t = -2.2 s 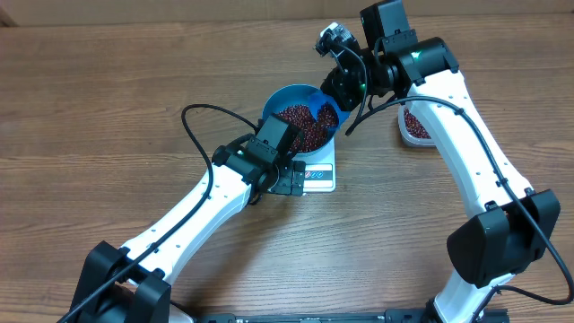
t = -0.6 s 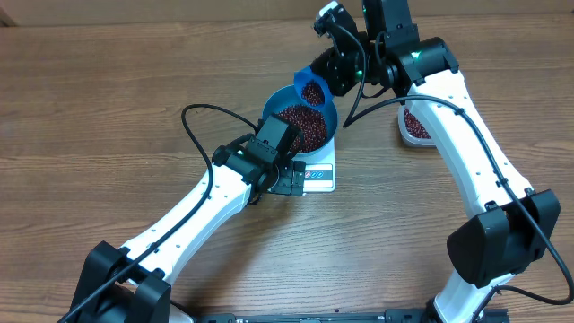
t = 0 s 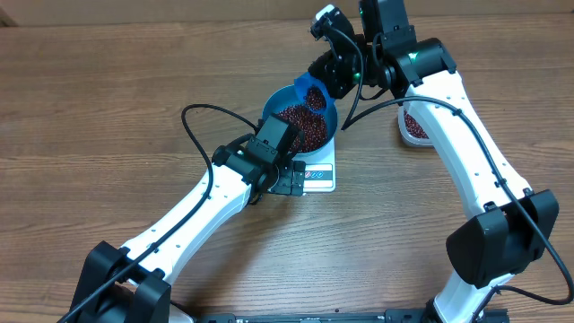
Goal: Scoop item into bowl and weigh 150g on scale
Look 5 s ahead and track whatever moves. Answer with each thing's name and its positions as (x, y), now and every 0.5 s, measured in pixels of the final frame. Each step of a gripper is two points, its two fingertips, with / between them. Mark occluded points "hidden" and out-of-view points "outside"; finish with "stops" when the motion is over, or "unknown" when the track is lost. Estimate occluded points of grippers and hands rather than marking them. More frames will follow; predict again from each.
blue plastic scoop: (317, 88) (314, 92) (311, 93) (310, 93) (309, 91) (332, 78) (406, 73) (462, 92) (456, 112) (447, 116) (447, 119)
robot's right gripper: (313, 70)/(313, 70) (310, 74)/(310, 74) (306, 75)/(306, 75) (305, 75)/(305, 75) (304, 71)/(304, 71) (330, 53)/(330, 53) (435, 45)/(435, 45) (485, 74)/(485, 74) (464, 95)/(464, 95) (455, 100)/(455, 100) (444, 91)/(470, 112)

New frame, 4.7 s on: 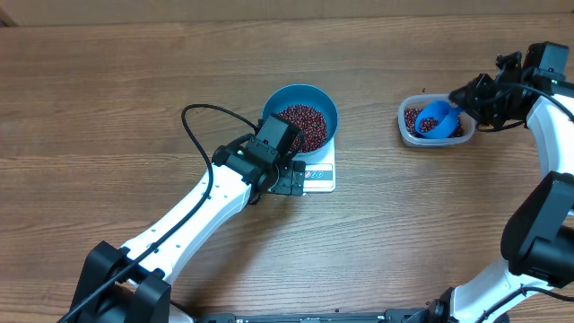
robot's right gripper: (451, 97)/(460, 104) (450, 93)/(479, 114) (466, 104)/(501, 127) (476, 110)/(513, 134) (479, 113)/(516, 138) (481, 79)/(519, 103) (447, 81)/(483, 92) (431, 83)/(467, 90) stops

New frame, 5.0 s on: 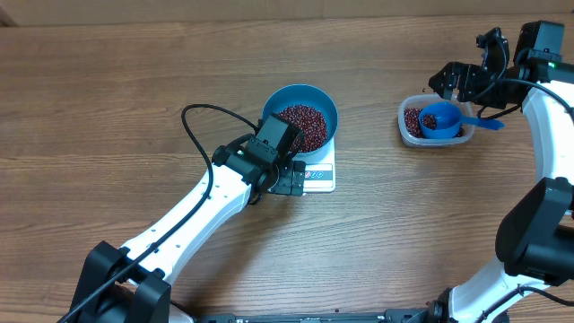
robot's right gripper: (432, 83)/(468, 90) (432, 83)/(468, 90) (432, 83)/(468, 90) (432, 83)/(468, 90) (432, 83)/(468, 90) (432, 83)/(469, 90) (445, 60)/(490, 60) (458, 56)/(511, 51) (429, 92)/(473, 88) (398, 159)/(434, 160) (392, 193)/(428, 191)

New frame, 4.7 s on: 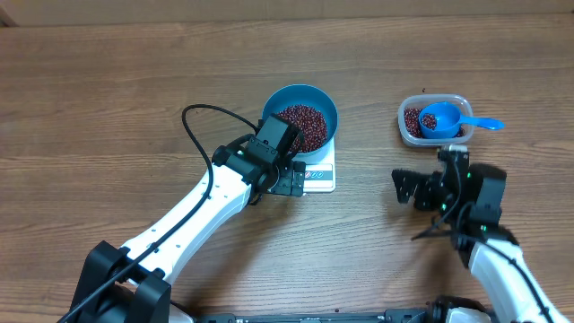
robot's left gripper: (253, 175)/(296, 179) (253, 175)/(296, 180) (253, 175)/(296, 179) (253, 175)/(296, 179) (253, 175)/(296, 179) (253, 175)/(296, 179) (253, 175)/(296, 179) (252, 169)/(296, 173) (232, 156)/(282, 161) (185, 164)/(230, 164) (164, 175)/(207, 180)
robot's right gripper: (395, 176)/(431, 177) (392, 196)/(428, 195) (392, 202)/(430, 200) (395, 187)/(439, 178) (398, 186)/(443, 176) stops

